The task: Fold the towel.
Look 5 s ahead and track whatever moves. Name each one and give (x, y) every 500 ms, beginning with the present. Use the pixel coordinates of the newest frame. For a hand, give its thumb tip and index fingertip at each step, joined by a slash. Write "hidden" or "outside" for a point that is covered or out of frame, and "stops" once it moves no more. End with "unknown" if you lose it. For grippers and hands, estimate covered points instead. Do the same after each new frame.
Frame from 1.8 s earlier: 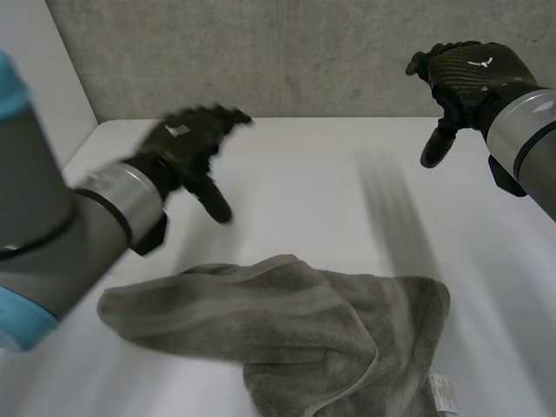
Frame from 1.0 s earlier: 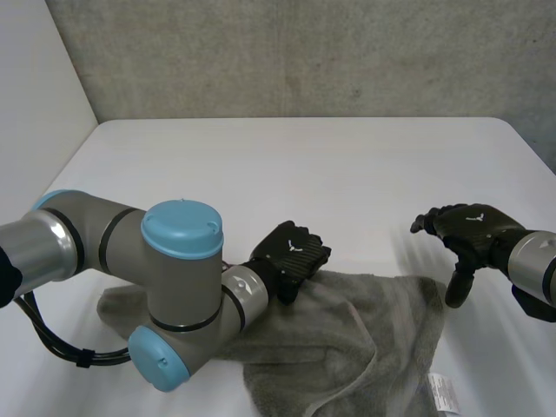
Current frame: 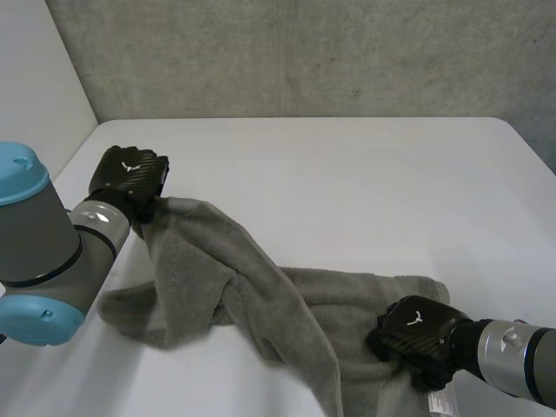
gray towel: (280, 304) (267, 286) (254, 268) (254, 268) (260, 241) (291, 208) (271, 100) (280, 188) (285, 199) (289, 208) (287, 210)
left robot hand: (148, 217)/(162, 190) (147, 214)/(160, 185) (146, 210)/(157, 181) (145, 211)/(156, 181) (127, 177)/(139, 145) (63, 129)/(84, 94) outside (129, 186)/(139, 167) (128, 206)/(138, 185) (128, 222)/(137, 200) (130, 231)/(140, 202)
right robot hand: (415, 383)/(377, 353) (407, 335)/(369, 287) (399, 287)/(361, 221) (382, 303)/(356, 263) (405, 231)/(385, 195) (473, 162)/(437, 136) (432, 28)/(417, 2) (387, 212)/(360, 188) (403, 259)/(379, 216) (417, 289)/(401, 236) (429, 269)/(423, 231)

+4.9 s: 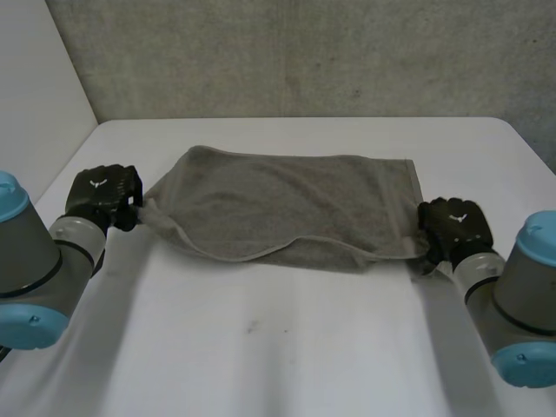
gray towel: (289, 208) (280, 214) (274, 218) (274, 218) (274, 218) (274, 218) (279, 221) (289, 233) (300, 248) (302, 248) (301, 243)
left robot hand: (129, 226)/(138, 204) (132, 251)/(149, 194) (132, 275)/(155, 204) (128, 299)/(154, 244) (130, 308)/(156, 261) (133, 306)/(158, 262) (134, 281)/(153, 254) (110, 283)/(131, 257) (81, 292)/(106, 264) (132, 232)/(150, 205) (143, 226)/(164, 180)
right robot hand: (426, 269)/(421, 230) (440, 267)/(428, 236) (448, 266)/(432, 239) (448, 268)/(431, 240) (448, 269)/(430, 242) (447, 271)/(430, 243) (448, 269)/(431, 242) (489, 278)/(466, 249) (540, 289)/(511, 259) (473, 241)/(447, 213) (469, 223)/(444, 180)

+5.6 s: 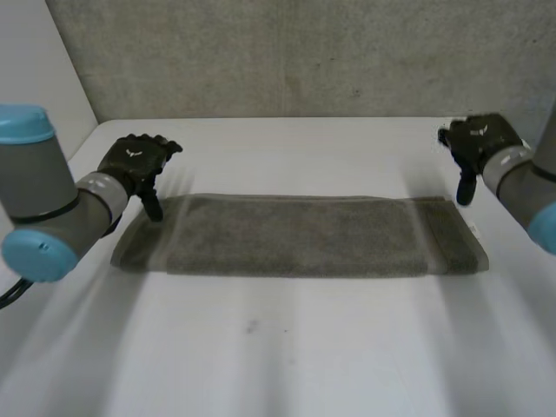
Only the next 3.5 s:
gray towel: (300, 236) (294, 235) (356, 246) (295, 246) (295, 246) (292, 249) (288, 254) (283, 258)
left robot hand: (156, 218)/(181, 149) (153, 250)/(177, 174) (152, 251)/(175, 174) (150, 253)/(173, 175) (160, 251)/(184, 172) (169, 239)/(192, 157) (179, 223)/(199, 137) (189, 208)/(206, 118)
right robot hand: (463, 202)/(441, 140) (469, 270)/(449, 241) (550, 215)/(532, 191) (238, 281)/(207, 251) (360, 268)/(331, 234) (358, 260)/(326, 217) (326, 253)/(289, 201) (295, 246)/(252, 185)

